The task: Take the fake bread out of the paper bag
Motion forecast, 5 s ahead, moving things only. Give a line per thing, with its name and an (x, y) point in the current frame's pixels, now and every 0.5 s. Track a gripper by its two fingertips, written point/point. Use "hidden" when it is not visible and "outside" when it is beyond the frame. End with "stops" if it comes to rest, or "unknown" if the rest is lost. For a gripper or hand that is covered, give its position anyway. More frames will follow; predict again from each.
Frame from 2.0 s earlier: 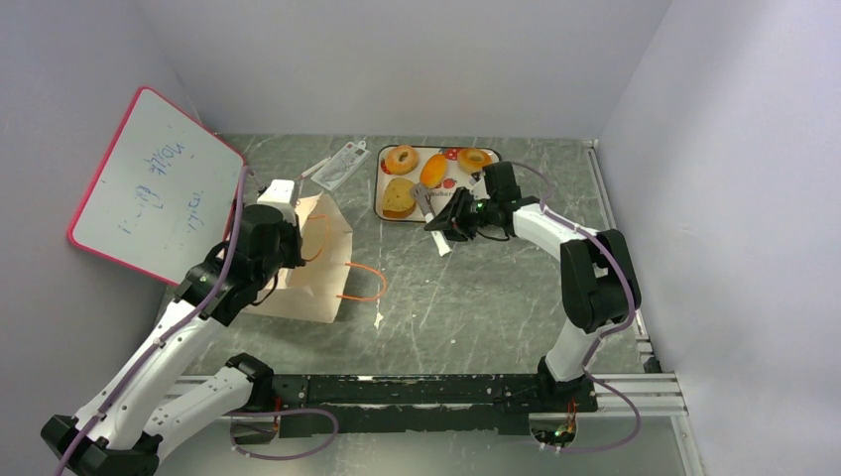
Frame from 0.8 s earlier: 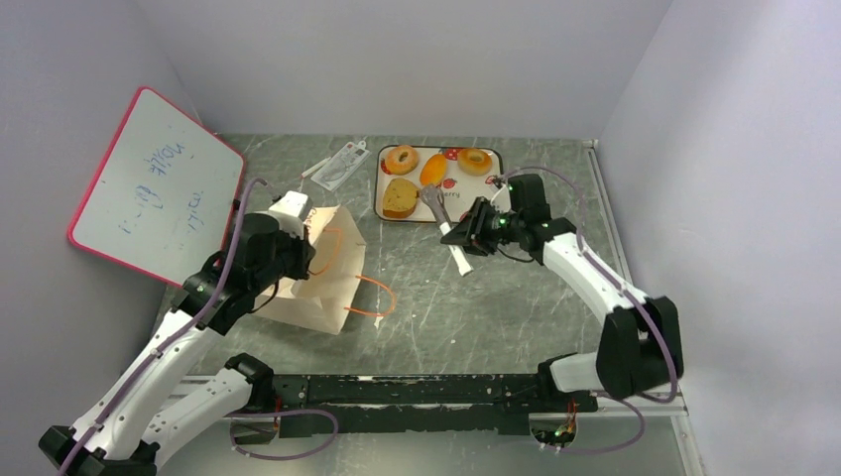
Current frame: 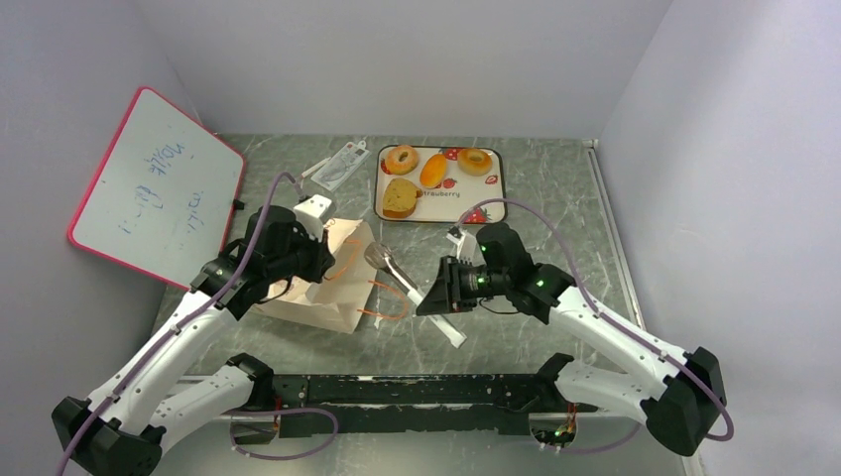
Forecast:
metal tongs with white handle: (415, 295) (388, 300) (359, 290) (342, 287) (344, 282) (344, 279) (342, 279) (337, 278) (333, 279) (347, 274) (366, 268)
robot's right gripper: (418, 311)/(424, 311) (393, 321)/(399, 321) (361, 303)/(369, 305) (348, 296)/(356, 300) (352, 283)/(361, 287) (356, 281)/(365, 285) (353, 282)/(361, 287) (345, 281)/(353, 286) (342, 285)/(350, 290) (335, 286)/(337, 288) (368, 269)/(371, 271)

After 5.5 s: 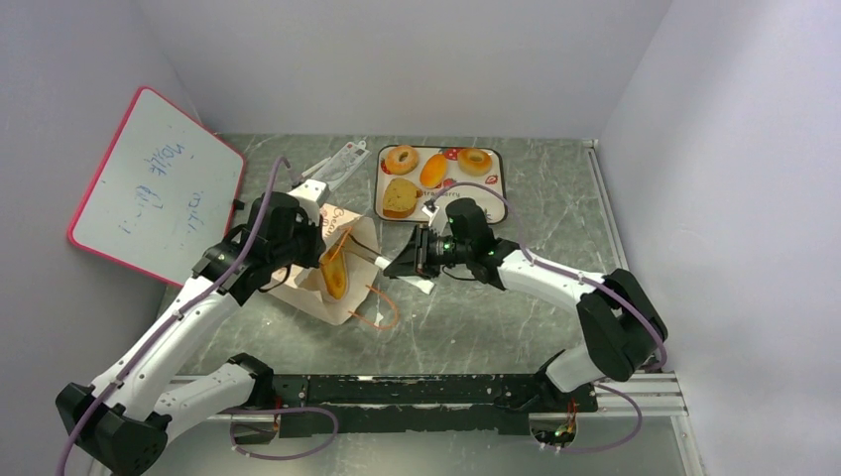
paper bag with orange handles: (317, 264) (314, 260) (311, 260) (311, 262) (312, 263) (313, 263) (311, 259) (307, 253) (304, 246) (298, 245) (292, 243)
metal tongs with white handle: (382, 263) (384, 264) (382, 267) (385, 274) (388, 286) (384, 293) (384, 292) (390, 288) (396, 283) (428, 255) (464, 226)
long white-crusted bread: (332, 267) (336, 268) (325, 272) (325, 276) (325, 275) (320, 275) (321, 269) (328, 258) (336, 248) (387, 206) (444, 166)
robot's left gripper: (324, 246)/(325, 246) (323, 244)/(323, 244) (324, 245)/(324, 245) (326, 246)/(326, 246) (327, 246)/(328, 246) (329, 246)/(330, 246) (331, 246)/(332, 246) (330, 243)/(331, 243) (314, 234)/(314, 234) (304, 229)/(304, 229) (304, 226)/(305, 226)
robot's right gripper: (386, 272)/(389, 274) (390, 274)/(394, 276) (389, 277)/(395, 279) (391, 284)/(399, 286) (394, 297)/(403, 299) (392, 303)/(398, 306) (383, 308)/(390, 311) (373, 305)/(376, 306) (401, 293)/(406, 294) (429, 286)/(435, 287) (462, 237)/(469, 239)

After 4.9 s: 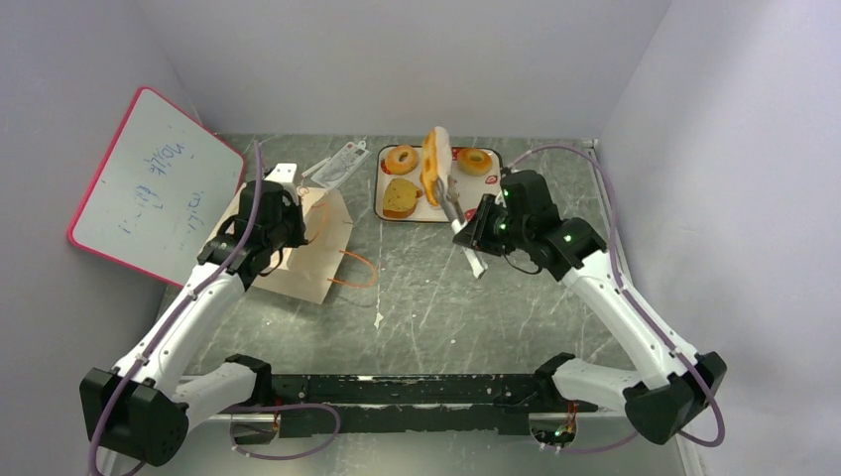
paper bag with orange handles: (292, 243) (299, 248) (307, 253) (309, 255) stops
metal tongs with white handle: (459, 229) (469, 225) (470, 230) (460, 242) (455, 246) (455, 246) (456, 246) (456, 246) (457, 246) (462, 253) (463, 253)
long white-crusted bread: (436, 166) (456, 174) (461, 183) (458, 182) (456, 181) (456, 181) (456, 181) (456, 181) (458, 181) (462, 191) (463, 196)
robot's left gripper: (304, 226)/(305, 226) (310, 225)/(311, 225) (318, 230)/(319, 230) (319, 232)/(320, 232) (318, 236)/(319, 236) stops
robot's right gripper: (459, 239)/(466, 241) (470, 235)/(477, 237) (468, 243)/(482, 248) (470, 243)/(484, 248) (446, 261)/(472, 266) (440, 262)/(463, 264) (450, 259)/(465, 262) (447, 261)/(470, 264) (452, 267)/(460, 267) (458, 273)/(468, 275) (458, 273)/(471, 275)

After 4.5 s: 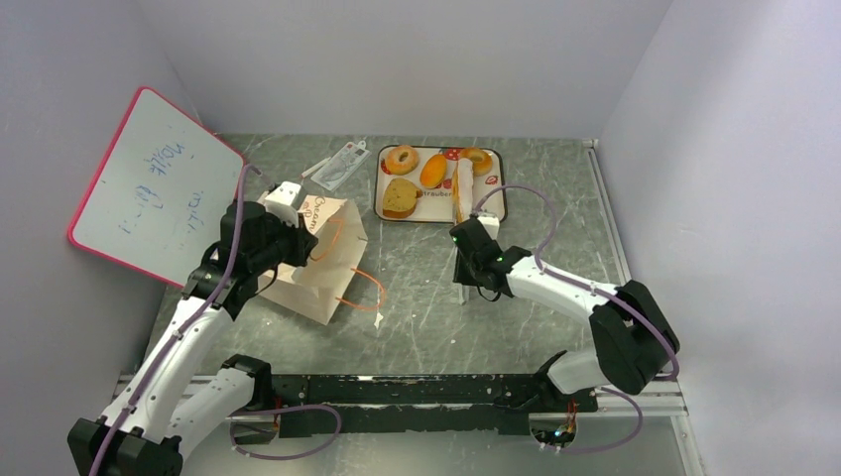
metal tongs with white handle: (463, 254) (463, 252) (464, 253) (465, 254) (467, 254) (467, 232) (463, 230) (452, 255) (438, 274) (426, 268) (399, 274)
golden bagel: (474, 160) (474, 160) (474, 160) (474, 160) (474, 160) (468, 149) (464, 142) stops
robot's right gripper: (458, 274)/(469, 276) (458, 272)/(471, 274) (458, 264)/(471, 266) (463, 263)/(475, 266) (464, 276)/(477, 279) (462, 251)/(473, 253) (466, 253)/(480, 256) (463, 260)/(476, 263) (441, 289)/(453, 288) (439, 282)/(450, 280) (411, 292)/(420, 288)

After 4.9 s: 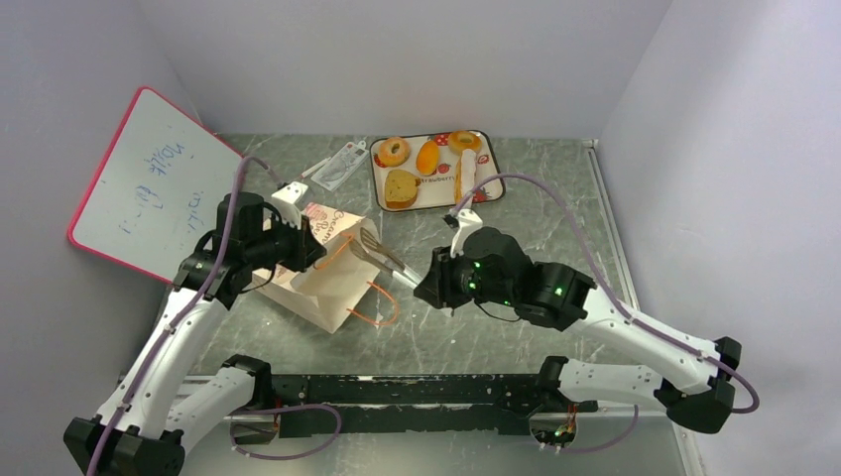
paper bag with orange handles: (318, 267) (317, 270) (316, 272) (314, 273) (311, 274) (304, 274) (297, 274) (295, 280) (300, 277) (306, 277) (307, 277)
metal tongs with white handle: (405, 272) (371, 281) (353, 288) (346, 294) (341, 298) (338, 301) (335, 301) (335, 301) (348, 303) (358, 296) (350, 291)
robot's left gripper: (326, 250)/(327, 251) (323, 253)/(324, 253) (322, 255)/(323, 255) (324, 261)/(325, 261) (327, 264)/(327, 265) stops
robot's right gripper: (416, 290)/(426, 287) (389, 302)/(398, 297) (362, 298)/(372, 293) (343, 284)/(355, 278) (340, 282)/(353, 275) (348, 312)/(362, 300) (337, 316)/(349, 306) (345, 309)/(346, 308) (360, 309)/(363, 308) (373, 315)/(378, 315) (360, 300)/(366, 301)

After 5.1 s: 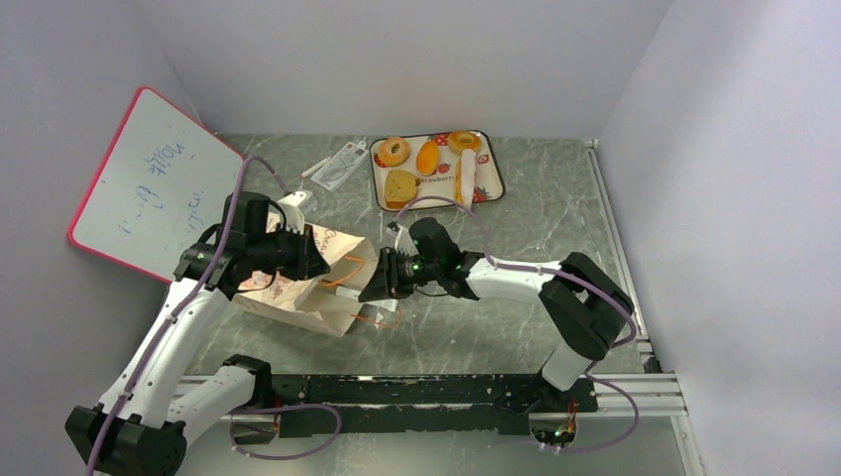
paper bag with orange handles: (307, 277) (306, 278) (306, 279) (305, 280) (304, 281) (299, 267) (295, 249) (312, 227) (317, 217) (321, 220) (321, 206)
metal tongs with white handle: (346, 291) (345, 286) (338, 278) (335, 277) (331, 277) (359, 263) (390, 246) (407, 210) (412, 183) (414, 186) (410, 212)
rounded yellow bread slice: hidden hidden hidden hidden hidden hidden (356, 204) (375, 167) (392, 149) (397, 159) (397, 182)
robot's left gripper: (330, 268)/(331, 268) (332, 269)/(333, 269) (334, 269)/(335, 269) (336, 270)/(337, 270) (336, 269)/(337, 270) (320, 237)/(320, 237) (310, 218)/(310, 218) (307, 196)/(307, 196) (297, 177)/(297, 177) (294, 182)/(295, 181) (289, 175)/(290, 174)
robot's right gripper: (361, 298)/(367, 299) (362, 291)/(369, 293) (355, 281)/(363, 283) (351, 279)/(358, 282) (349, 280)/(352, 281) (369, 275)/(373, 276) (406, 267)/(411, 268) (422, 227)/(427, 228) (419, 193)/(424, 196) (420, 199)/(425, 203) (420, 208)/(430, 215)

